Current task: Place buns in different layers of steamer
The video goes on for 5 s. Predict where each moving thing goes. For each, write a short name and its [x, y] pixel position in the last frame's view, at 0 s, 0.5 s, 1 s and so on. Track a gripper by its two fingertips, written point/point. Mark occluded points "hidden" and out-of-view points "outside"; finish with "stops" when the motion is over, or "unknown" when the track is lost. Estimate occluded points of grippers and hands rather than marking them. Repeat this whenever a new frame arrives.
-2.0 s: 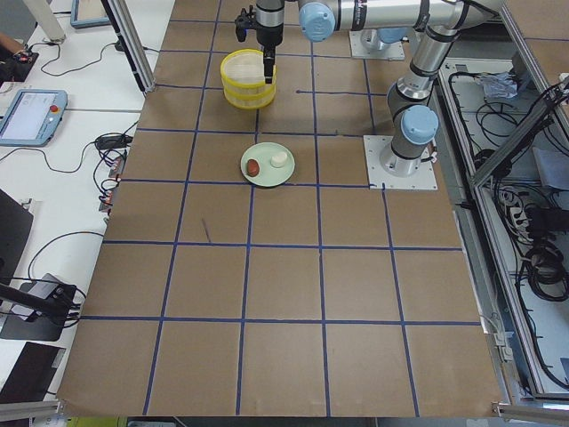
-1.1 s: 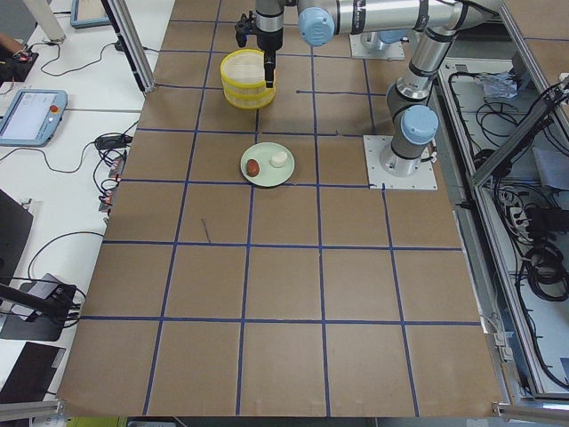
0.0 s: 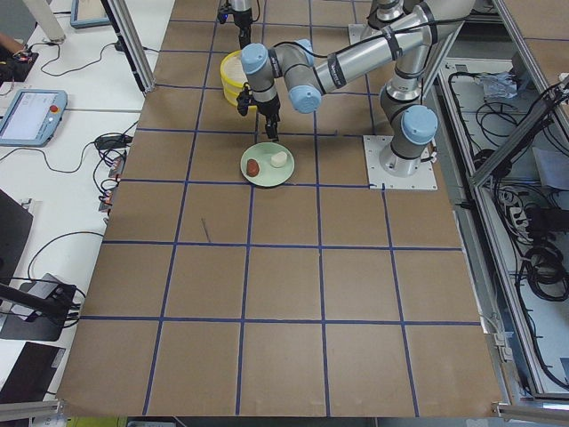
white bun: [279, 159] [277, 159] [275, 158] [270, 148] [258, 118] [246, 87] [241, 80] [242, 85] [242, 85] hidden hidden
yellow steamer layer: [248, 73] [248, 67] [249, 60] [249, 53] [251, 44] [253, 35] [253, 30] [250, 34] [245, 49] [243, 64] [245, 68]
robot's left gripper: [277, 142]/[278, 124] [278, 160]/[279, 144] [280, 165]/[281, 152] [268, 151]/[268, 150] [251, 98]/[251, 97] [241, 75]/[241, 73] [245, 81]/[244, 69] [239, 91]/[241, 74] [252, 138]/[259, 121] [261, 167]/[268, 149] [253, 172]/[260, 155]
robot's right gripper: [247, 58]/[249, 48] [249, 59]/[250, 53] [252, 55]/[252, 54] [250, 35]/[250, 34] [248, 17]/[248, 16] [249, 16]/[249, 15] [249, 16]/[249, 15] [249, 16]/[249, 15] [248, 36]/[249, 35] [251, 50]/[251, 49] [251, 54]/[251, 53]

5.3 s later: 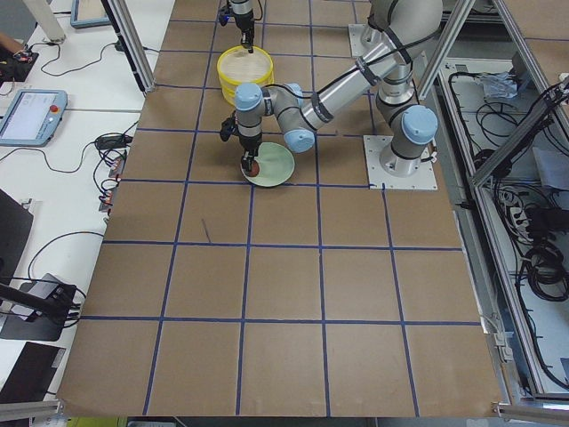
brown bun: [252, 167] [253, 168] [253, 135] [252, 98] [251, 80] [249, 68] [247, 63] [245, 58] stops
robot's left gripper: [250, 171]/[256, 157] [253, 169]/[254, 165] [249, 155]/[249, 154] [251, 103]/[251, 102] [250, 72]/[250, 71] [249, 68]/[248, 67] [247, 59]/[247, 58] [239, 66]/[237, 54] [238, 75]/[241, 56] [256, 86]/[260, 68] [265, 88]/[268, 70]
robot's right gripper: [251, 54]/[252, 53] [255, 55]/[255, 54] [252, 54]/[253, 53] [253, 55]/[253, 54] [253, 56]/[253, 55] [253, 58]/[255, 54] [251, 36]/[255, 26] outside outside outside outside

